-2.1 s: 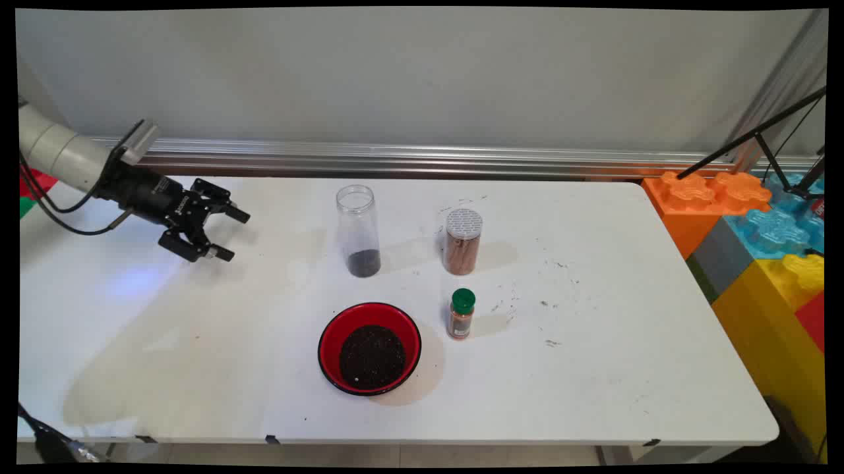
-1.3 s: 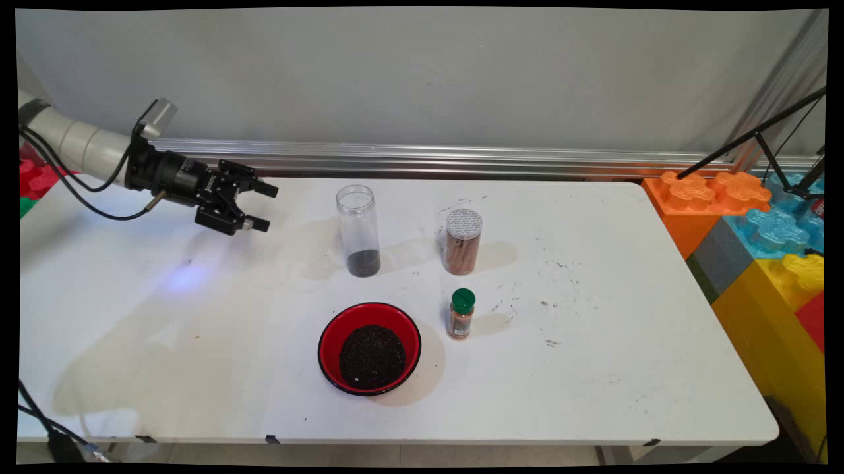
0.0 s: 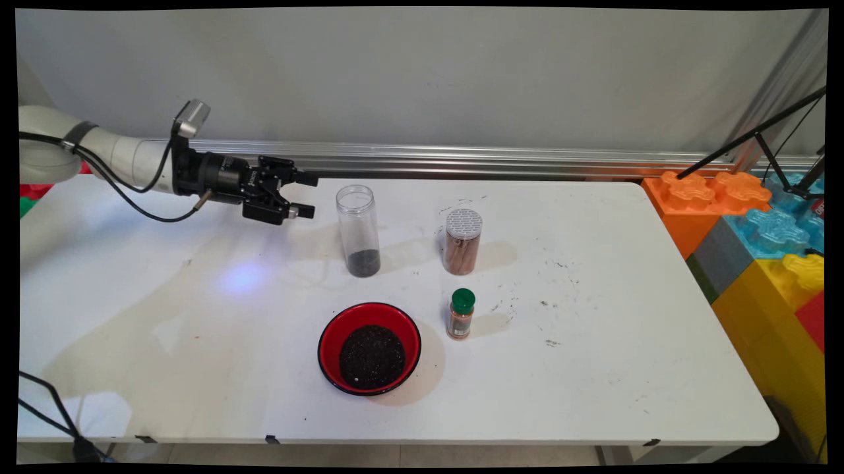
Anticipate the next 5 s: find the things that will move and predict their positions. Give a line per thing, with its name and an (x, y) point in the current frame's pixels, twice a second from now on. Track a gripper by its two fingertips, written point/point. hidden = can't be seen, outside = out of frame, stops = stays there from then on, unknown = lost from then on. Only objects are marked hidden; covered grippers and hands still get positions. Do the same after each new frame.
black two-finger robot gripper: (314, 212)/(318, 180) (326, 217)/(329, 184) (338, 222)/(340, 188) (348, 226)/(349, 192) (356, 228)/(356, 193) (364, 230)/(362, 195) (370, 229)/(367, 198) (375, 227)/(371, 200) (377, 220)/(374, 193) (379, 225)/(379, 196) (381, 232)/(385, 200)

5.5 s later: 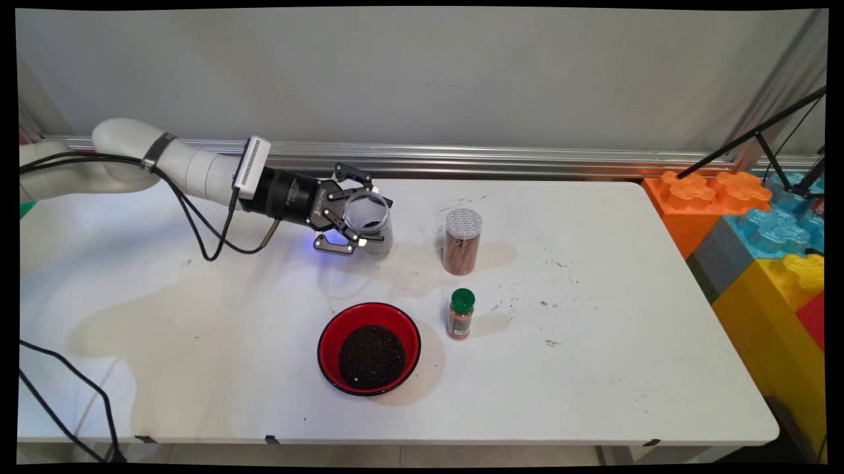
clear plastic jar: (371, 225) (368, 233) (365, 241) (365, 246) (366, 251) (369, 253) (373, 253) (378, 255) (383, 255) (389, 255) (394, 254)
black two-finger robot gripper: (382, 238)/(390, 204) (377, 253)/(388, 218) (372, 267)/(386, 232) (369, 277)/(384, 242) (366, 284)/(381, 253) (366, 287)/(382, 261) (369, 286)/(384, 268) (372, 286)/(385, 275) (376, 286)/(388, 279) (381, 285)/(391, 282) (385, 284)/(393, 284)

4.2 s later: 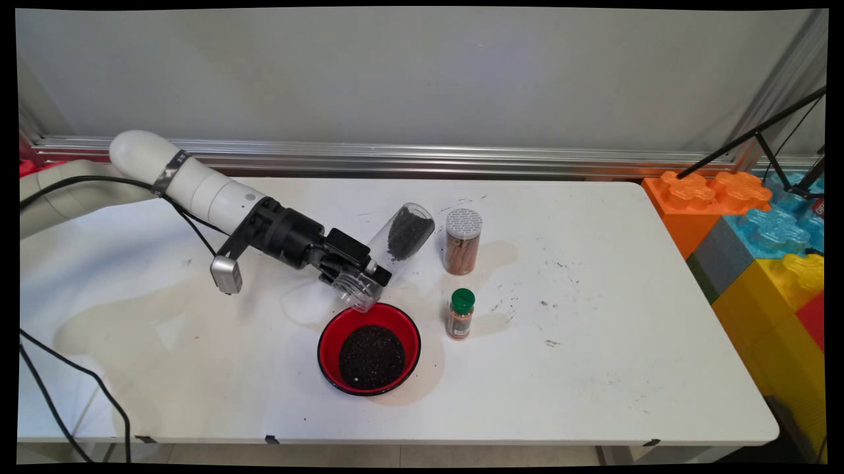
clear plastic jar: (385, 255) (391, 254) (396, 254) (400, 255) (402, 256) (402, 260) (402, 262) stops
black two-finger robot gripper: (378, 286)/(389, 280) (382, 284)/(392, 283) (386, 284)/(394, 285) (389, 283)/(395, 288) (390, 284)/(394, 292) (390, 286)/(392, 296) stops

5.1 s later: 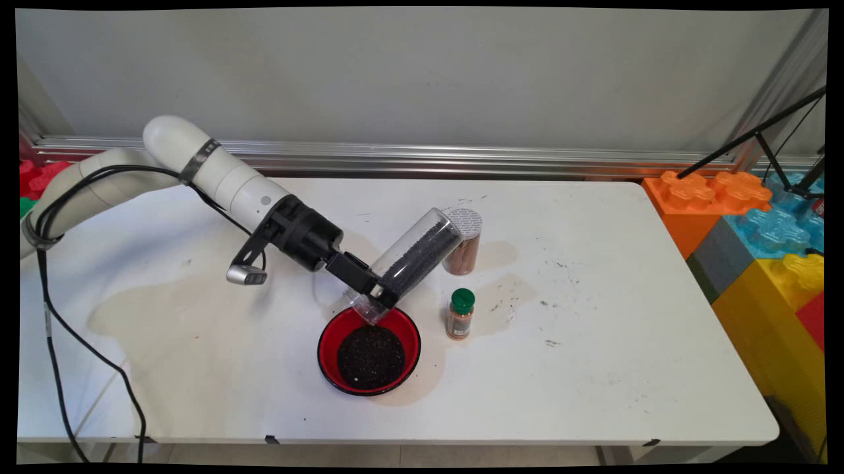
clear plastic jar: (409, 263) (412, 263) (416, 262) (419, 262) (423, 265) (427, 268) (429, 270) (432, 272) stops
black two-finger robot gripper: (396, 288)/(394, 303) (399, 288)/(398, 303) (403, 287)/(402, 303) (406, 287)/(406, 303) (411, 290)/(411, 307) (415, 292)/(415, 309) (417, 293)/(417, 311) (420, 294)/(420, 313) (421, 295)/(421, 313) (420, 297)/(419, 316) (418, 299)/(416, 320)

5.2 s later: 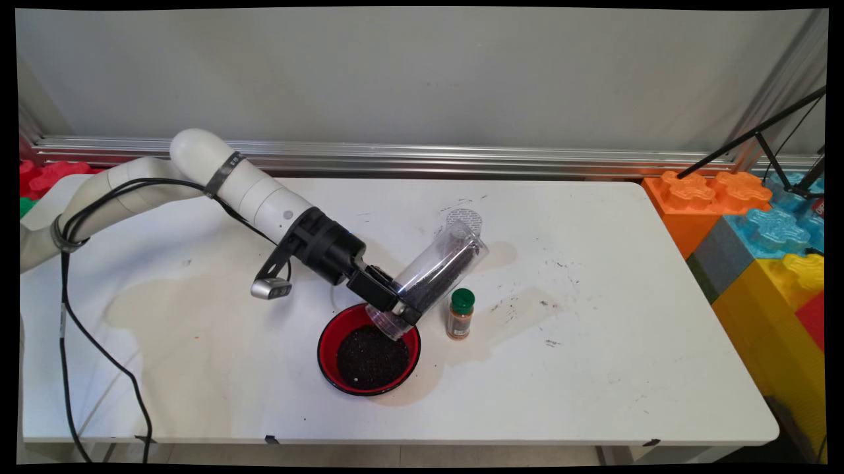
black two-finger robot gripper: (417, 300)/(414, 321) (414, 302)/(410, 324) (410, 304)/(406, 326) (408, 304)/(403, 328) (407, 304)/(400, 328) (405, 304)/(399, 328) (405, 304)/(398, 328) (405, 303)/(398, 327) (406, 300)/(397, 325) (409, 294)/(399, 320) (412, 289)/(402, 313)

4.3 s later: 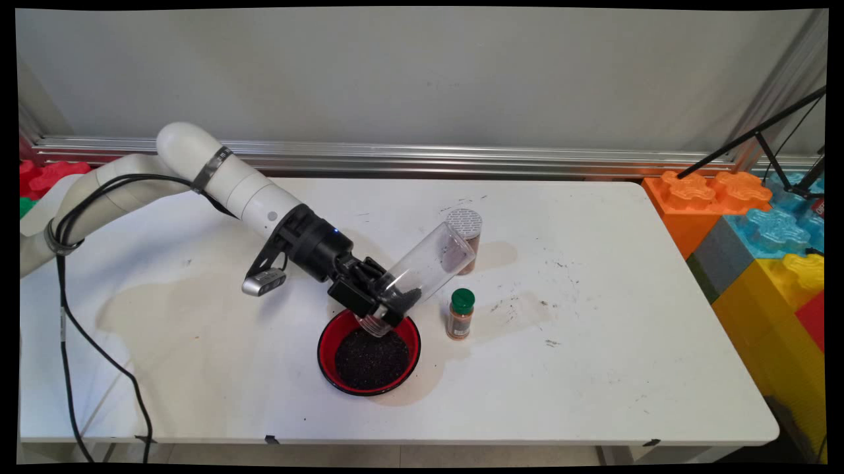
clear plastic jar: (417, 276) (420, 268) (424, 260) (423, 260) (421, 261) (418, 262) (415, 263) (415, 261) (411, 258) (407, 255) (405, 247)
black two-finger robot gripper: (407, 296)/(398, 323) (411, 291)/(401, 315) (415, 285)/(404, 308) (414, 285)/(402, 308) (413, 286)/(398, 310) (412, 287)/(395, 313) (410, 288)/(392, 315) (409, 290)/(392, 315) (404, 289)/(392, 308) (399, 288)/(392, 301) (394, 279)/(397, 287)

